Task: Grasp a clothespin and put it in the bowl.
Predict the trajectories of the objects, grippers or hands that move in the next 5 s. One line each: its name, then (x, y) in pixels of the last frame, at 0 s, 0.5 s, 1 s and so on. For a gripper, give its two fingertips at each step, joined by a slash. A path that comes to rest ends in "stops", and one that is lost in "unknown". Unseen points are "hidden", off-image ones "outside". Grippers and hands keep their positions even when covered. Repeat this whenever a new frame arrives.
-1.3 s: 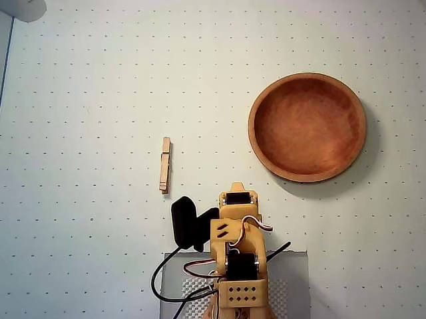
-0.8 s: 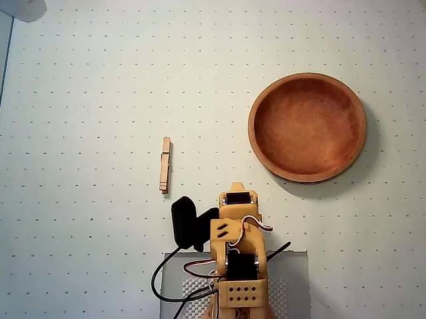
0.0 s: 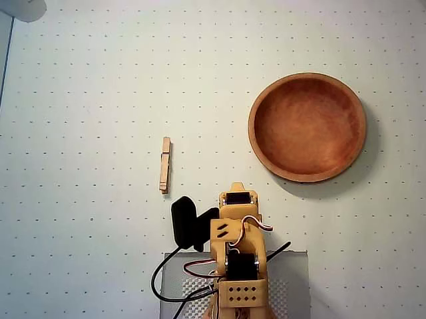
gripper: (236, 186)/(236, 186) (236, 186)/(236, 186) (236, 186)/(236, 186) (237, 178)/(237, 178) (237, 154)/(237, 154) (232, 159)/(232, 159) (233, 159)/(233, 159) (215, 147)/(215, 147) (196, 158)/(196, 158) (170, 169)/(170, 169) (167, 181)/(167, 181)

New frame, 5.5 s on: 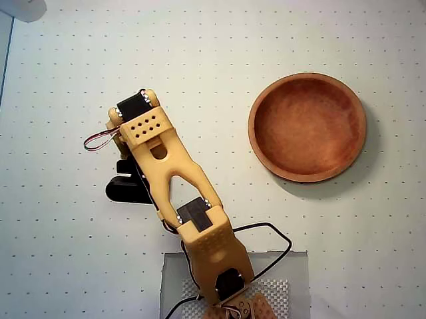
gripper: (165, 170)/(163, 169) (164, 156)/(140, 153) (174, 153)/(153, 149) (177, 159)/(156, 155) (177, 160)/(158, 157) (177, 161)/(171, 160) (177, 135)/(170, 133) (188, 95)/(180, 92) (265, 143)/(258, 140) (294, 156)/(287, 153) (304, 150)/(297, 147)

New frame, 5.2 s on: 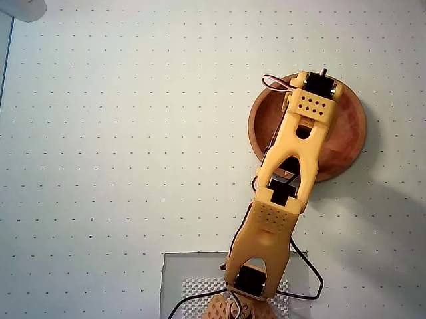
wooden clothespin: (297, 149) (306, 146) (303, 144) (303, 143) hidden (303, 142) stops
gripper: (306, 144)/(299, 141) (314, 139)/(308, 136) (309, 141)/(293, 133) (313, 130)/(299, 124) (319, 116)/(318, 116) (256, 125)/(256, 125) (209, 132)/(209, 132) (221, 155)/(221, 155) (235, 164)/(235, 164) (241, 167)/(241, 167) (241, 168)/(241, 168)

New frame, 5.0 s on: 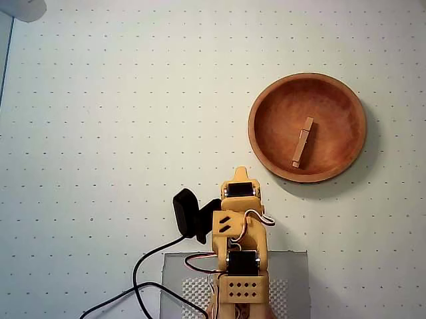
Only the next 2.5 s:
gripper: (241, 168)/(241, 168) (241, 165)/(241, 165) (240, 188)/(240, 188) stops

